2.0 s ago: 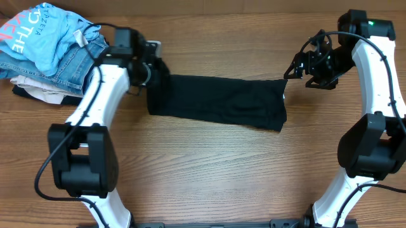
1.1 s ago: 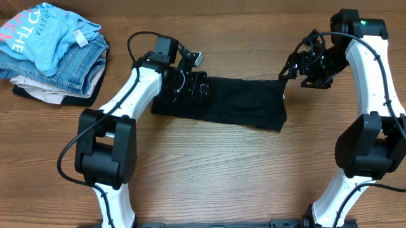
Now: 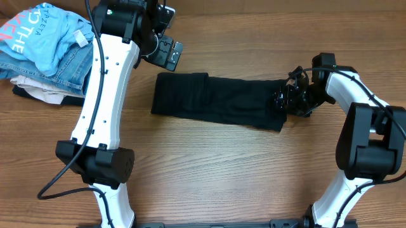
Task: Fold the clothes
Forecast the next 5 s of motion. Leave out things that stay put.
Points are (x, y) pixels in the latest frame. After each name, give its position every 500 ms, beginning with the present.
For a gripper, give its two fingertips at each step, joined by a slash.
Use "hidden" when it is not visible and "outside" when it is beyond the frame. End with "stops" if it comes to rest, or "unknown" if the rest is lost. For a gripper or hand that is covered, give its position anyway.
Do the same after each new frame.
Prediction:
black garment: (219, 101) (238, 101) (237, 96) (209, 90) (197, 91) (197, 91) (195, 92) (186, 96) (177, 101) (166, 102) (166, 102)
robot's left gripper: (141, 49)/(174, 61) (135, 48)/(168, 60) (130, 47)/(164, 58) (121, 42)/(156, 51) (111, 43)/(146, 47) (166, 73)/(190, 76) (176, 74)/(195, 74) (184, 73)/(184, 73) (149, 103)/(158, 104) (136, 100)/(152, 97) (126, 97)/(146, 97)
robot's right gripper: (267, 105)/(285, 111) (293, 107)/(293, 107) (262, 88)/(262, 88) (214, 77)/(214, 77) (176, 94)/(199, 84) (246, 68)/(271, 72) (249, 71)/(274, 75) (250, 71)/(275, 75) (250, 71)/(276, 75) (249, 72)/(274, 73) (247, 71)/(272, 71)

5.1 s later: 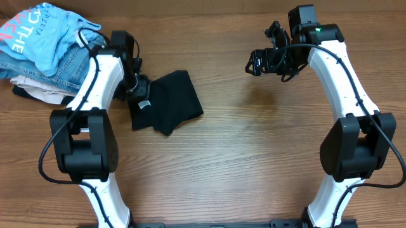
black garment: (166, 102) (169, 102) (160, 53) (110, 37) (60, 20) (23, 7) hidden (16, 9) (19, 9) (21, 18) (24, 26)
robot's left gripper: (128, 97)/(147, 98) (148, 97)/(148, 97) (145, 44)/(146, 44) (30, 11)/(31, 10) outside outside outside outside outside (26, 12)/(27, 10) (34, 31)/outside

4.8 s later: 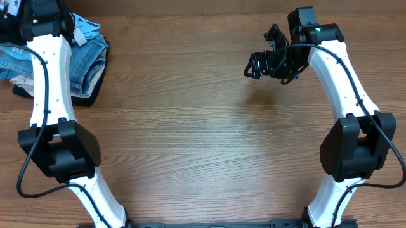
black garment: (22, 24) (27, 29) (35, 35) (39, 39) (40, 43) stops
robot's left gripper: (27, 25)/(33, 5) (78, 62)/(95, 35) outside (35, 58)/(35, 58) (35, 49)/(36, 49) (28, 13)/(30, 12) (45, 29)/(60, 25) outside (48, 15)/(88, 10) stops
robot's right gripper: (246, 75)/(270, 75) (246, 74)/(270, 74) (245, 72)/(269, 73) (245, 72)/(269, 73) (245, 72)/(269, 73) (245, 72)/(269, 73) (245, 72)/(269, 73) (254, 57)/(281, 54) (292, 73)/(333, 65) (292, 78)/(332, 70) (301, 91)/(342, 80)

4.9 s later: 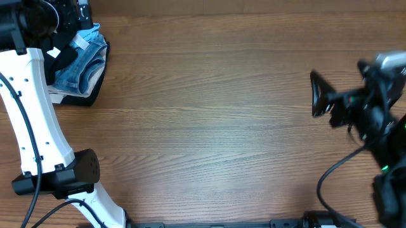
robot's left gripper: (48, 15)/(89, 10) (48, 15)/(89, 10) (48, 15)/(89, 10) (48, 15)/(89, 10) (51, 16)/(91, 12) (86, 6)/(130, 7) (105, 99)/(140, 97) (103, 127)/(136, 124) (108, 136)/(139, 133) stops
robot's right gripper: (310, 74)/(355, 64) (280, 126)/(314, 115) (285, 131)/(319, 125) stops

